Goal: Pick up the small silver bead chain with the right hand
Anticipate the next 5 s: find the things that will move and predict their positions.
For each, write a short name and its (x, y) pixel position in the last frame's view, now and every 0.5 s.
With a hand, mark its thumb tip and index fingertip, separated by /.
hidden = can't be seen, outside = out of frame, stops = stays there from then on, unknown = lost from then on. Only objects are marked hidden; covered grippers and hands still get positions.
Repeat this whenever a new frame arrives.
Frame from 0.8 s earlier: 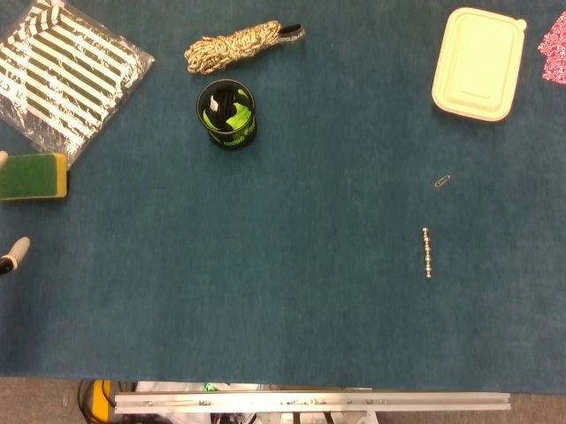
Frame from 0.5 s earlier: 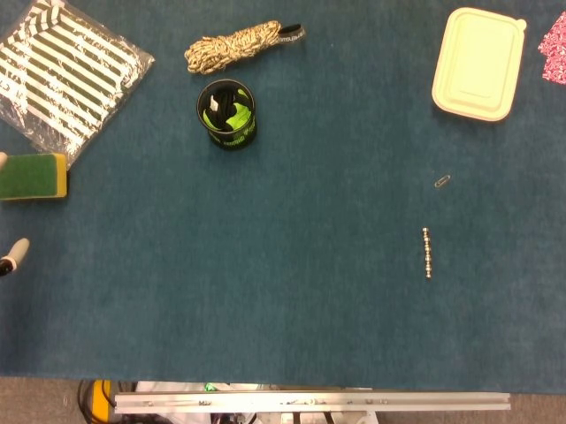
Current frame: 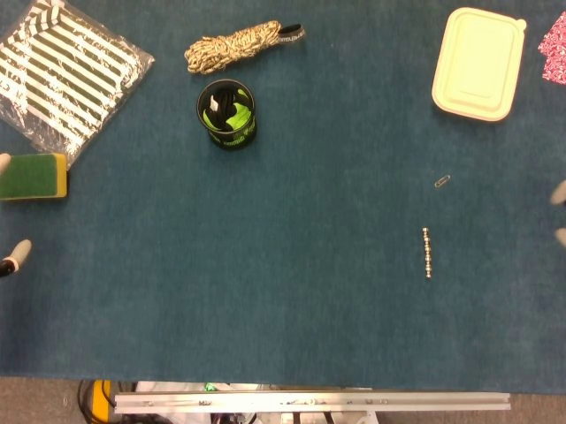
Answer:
small silver bead chain: (427, 253) (427, 253) (427, 253) (427, 253) (427, 253) (427, 253) (428, 253) (429, 254) (429, 247) (435, 226) (449, 202)
left robot hand: (28, 241)/(9, 155) (27, 246)/(6, 161) (28, 250)/(9, 165) (30, 253)/(10, 168) (30, 254)/(9, 170) (28, 255)/(7, 170) (26, 255)/(5, 171) (23, 255)/(2, 173) (23, 255)/(1, 172) (27, 253)/(5, 169) (31, 254)/(11, 169)
right robot hand: (556, 232)/(553, 202) (483, 241)/(469, 225) (462, 258)/(449, 246) (444, 274)/(432, 263) (439, 279)/(428, 267) (434, 275)/(427, 266) (431, 274)/(425, 267) (429, 273)/(424, 268) (427, 267)/(423, 262) (433, 246)/(431, 241) (443, 223)/(440, 216)

